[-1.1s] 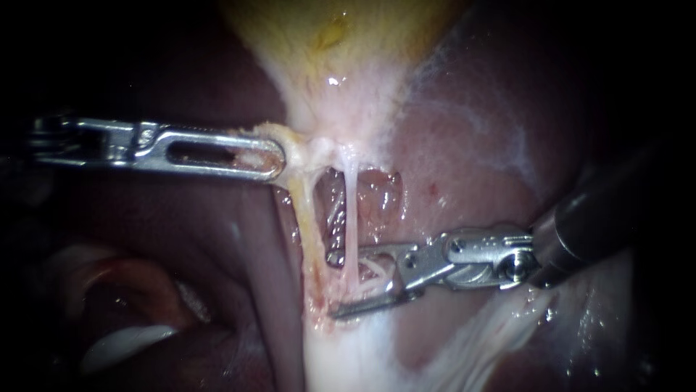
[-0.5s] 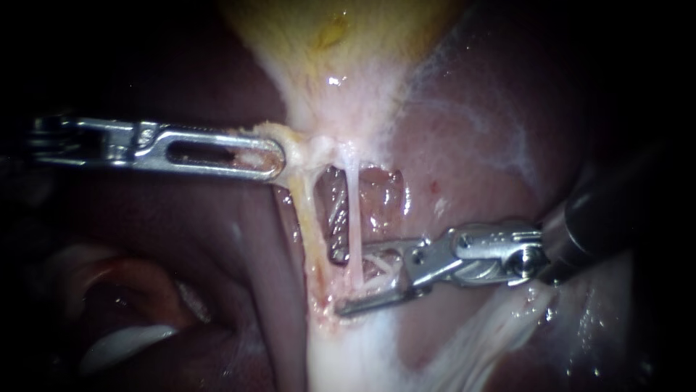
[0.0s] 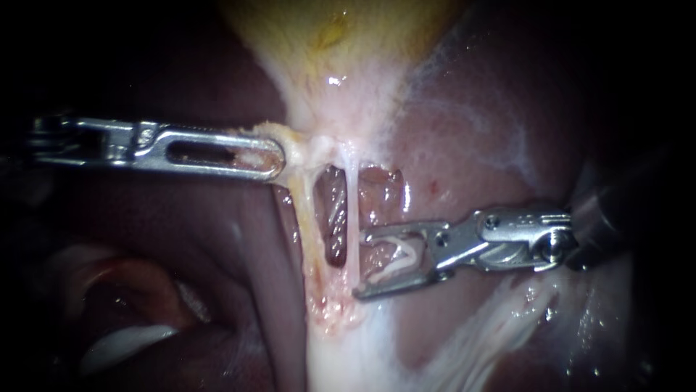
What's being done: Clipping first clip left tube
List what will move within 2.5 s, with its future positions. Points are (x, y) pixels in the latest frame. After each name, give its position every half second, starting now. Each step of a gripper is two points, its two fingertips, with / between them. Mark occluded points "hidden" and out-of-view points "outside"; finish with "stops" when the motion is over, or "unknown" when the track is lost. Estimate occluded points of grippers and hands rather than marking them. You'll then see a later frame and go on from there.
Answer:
white surgical clip: (393, 256) (396, 249) (389, 251) (366, 259) (332, 276) (303, 291)
right gripper: (360, 236)/(355, 295) (358, 228)/(355, 287) (350, 229)/(348, 289) (333, 236)/(326, 297) (298, 252)/(293, 312) (262, 267)/(264, 327)

